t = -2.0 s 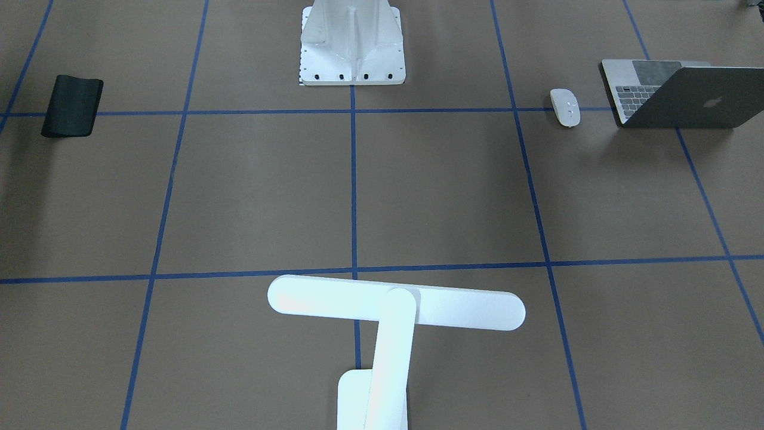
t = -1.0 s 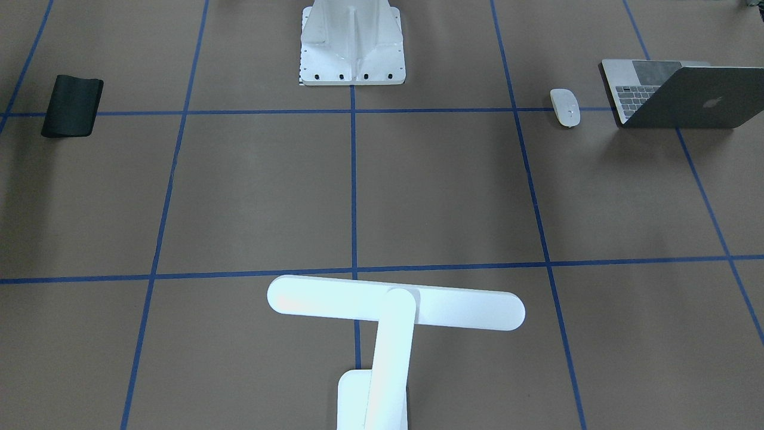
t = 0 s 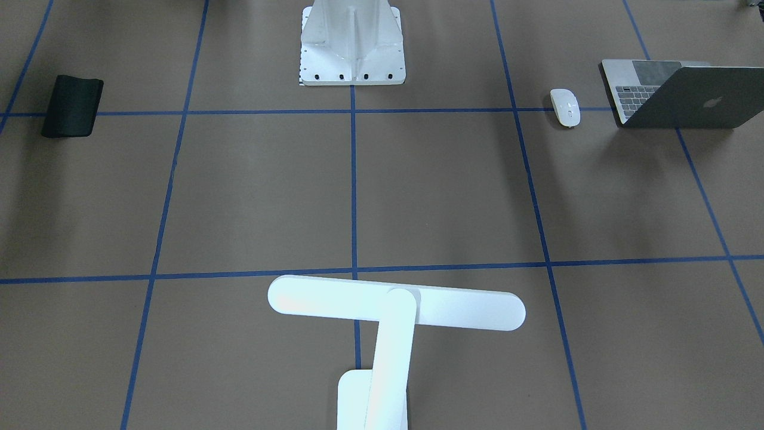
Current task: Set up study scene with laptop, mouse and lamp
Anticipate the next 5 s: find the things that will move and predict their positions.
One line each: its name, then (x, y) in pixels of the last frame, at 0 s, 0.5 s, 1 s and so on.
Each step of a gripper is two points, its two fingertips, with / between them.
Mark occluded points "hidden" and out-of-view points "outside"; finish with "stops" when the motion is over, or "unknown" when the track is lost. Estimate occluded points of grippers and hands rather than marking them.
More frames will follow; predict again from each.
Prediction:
grey laptop: (683, 94) (683, 94) (683, 94) (683, 94) (683, 95) (685, 99) (688, 102) (689, 107) (688, 110) (683, 112) (677, 113)
robot's left gripper: outside outside outside outside (756, 56)/(761, 85) (750, 62)/(755, 90) (747, 83)/(749, 94) (748, 96)/(749, 98) (742, 91)/(742, 93) (748, 85)/(749, 87) (747, 94)/(747, 97)

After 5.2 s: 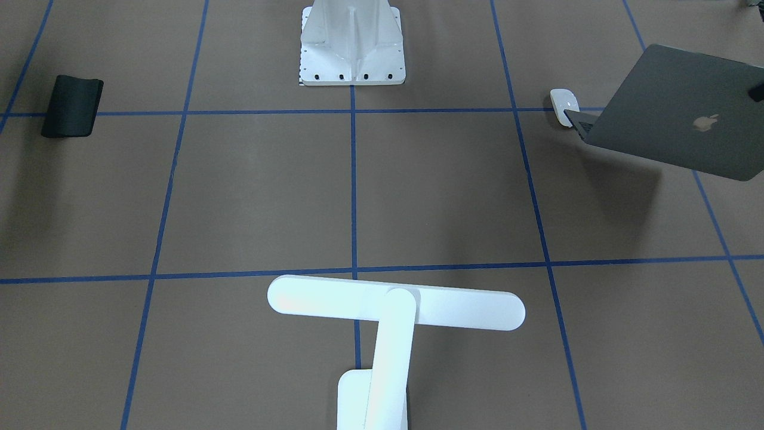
grey laptop: (676, 113) (658, 118) (613, 128) (564, 139) (525, 159) (490, 182) (458, 207) (426, 225) (409, 244) (393, 263) (393, 281)
robot's left gripper: (751, 95)/(751, 98) (743, 99)/(744, 102) (671, 103)/(671, 106) (609, 129)/(609, 132) (550, 151)/(550, 154) (520, 173)/(519, 177) (481, 199)/(481, 203) (441, 231)/(441, 234) (415, 255)/(415, 258) (406, 275)/(406, 277) (414, 296)/(414, 299)

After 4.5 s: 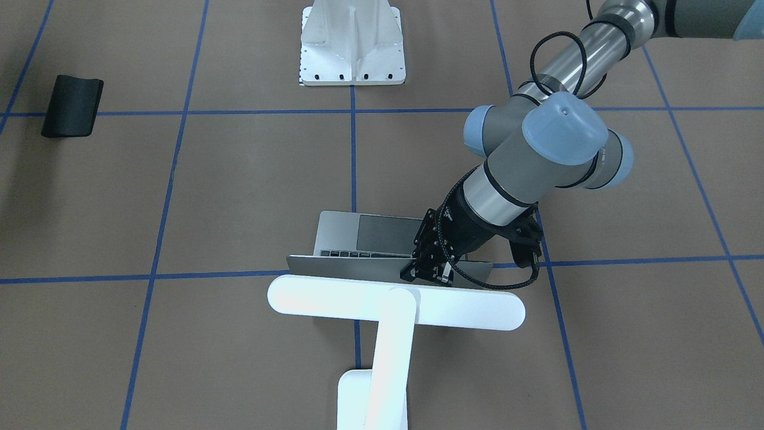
grey laptop: (393, 263) (393, 280) (393, 296) stops
robot's left gripper: (406, 274)/(406, 277) (414, 295)/(414, 298) (413, 299)/(413, 302) (417, 279)/(419, 303) (442, 237)/(443, 270) (471, 194)/(469, 218) (536, 182)/(530, 201) (619, 184)/(609, 198) (704, 183)/(683, 191) (744, 178)/(715, 180) (746, 171)/(716, 172)

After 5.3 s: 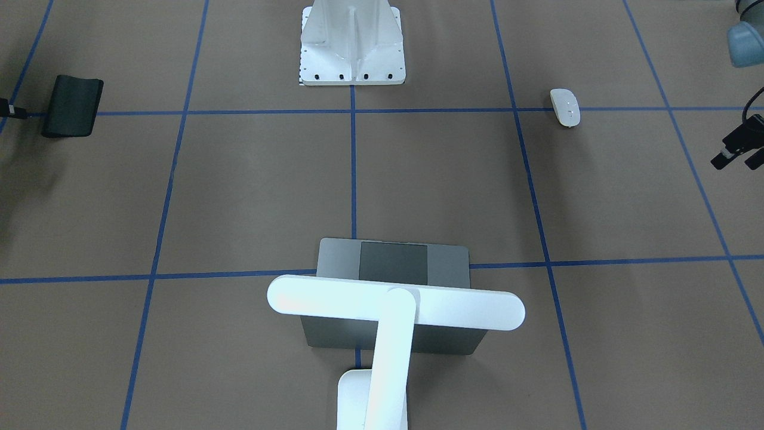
black mouse pad: (73, 106) (73, 106) (73, 106) (73, 106) (76, 105) (82, 103) (85, 107) (77, 124) (69, 141) (76, 166) (118, 202)
robot's left gripper: (748, 168)/(716, 167) (749, 163)/(717, 161) (749, 159)/(717, 157) (750, 154)/(718, 150) (753, 153)/(722, 149) (756, 153)/(724, 149) (757, 154)/(725, 149) (760, 152)/(729, 147) (760, 150)/(729, 144) (761, 148)/(731, 142) outside/(736, 143)
robot's right gripper: (19, 104)/outside (45, 100)/(15, 109) (54, 98)/(24, 107) (66, 94)/(37, 104) (73, 93)/(44, 103) (71, 95)/(54, 101) (64, 98)/(64, 98) (50, 101)/(50, 101) (41, 121)/(40, 121) (62, 151)/(61, 151) (101, 179)/(100, 179)

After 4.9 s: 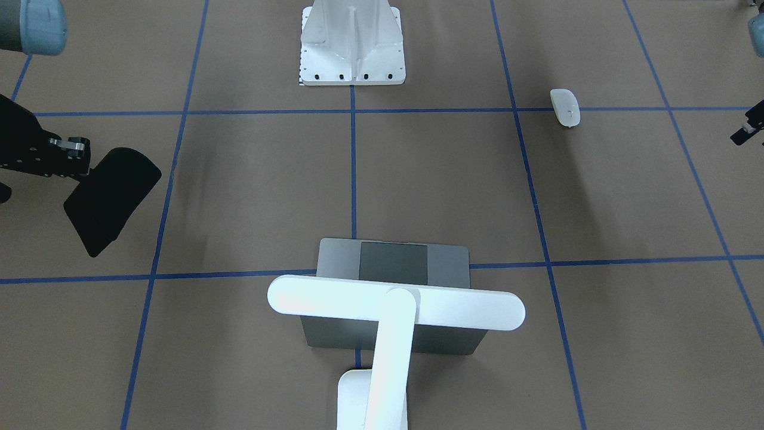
black mouse pad: (110, 198) (149, 216) (175, 227) (192, 234) (209, 242) (226, 267) (234, 278) stops
robot's left gripper: outside/(736, 143) outside/(738, 143) outside/(741, 142) outside/(742, 141) outside/(743, 141) outside/(744, 141) outside/(748, 146) (754, 145)/(726, 147) (699, 136)/(671, 139) (644, 132)/(613, 136) (602, 125)/(569, 129)
robot's right gripper: (93, 173)/(92, 173) (136, 195)/(136, 195) (179, 209)/(178, 209) (198, 221)/(197, 221) (203, 228)/(193, 227) (219, 229)/(174, 224) (213, 225)/(157, 220) (152, 211)/(95, 211) (64, 194)/(3, 200) outside outside

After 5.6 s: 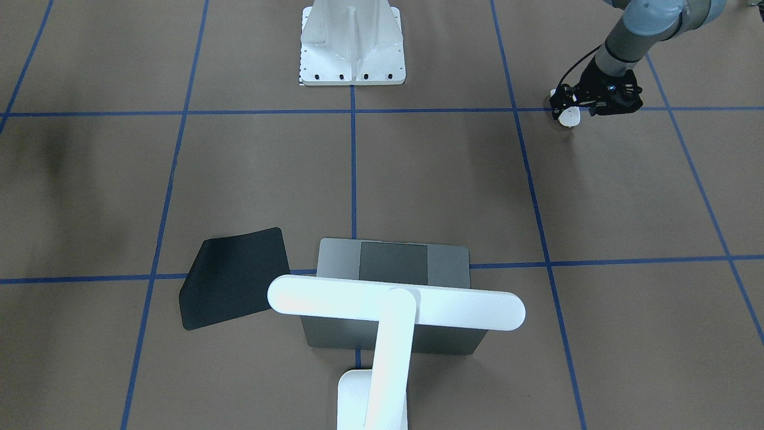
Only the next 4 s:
white computer mouse: (565, 107) (565, 107) (565, 107) (566, 108) (568, 109) (565, 106) (562, 104) (531, 103) (497, 112)
robot's left gripper: (589, 115)/(555, 117) (584, 109)/(550, 111) (583, 108)/(549, 109) (579, 108)/(552, 109) (578, 108)/(555, 108) (577, 107)/(554, 108) (570, 104)/(547, 103) (539, 103)/(517, 100) (506, 113)/(483, 108)

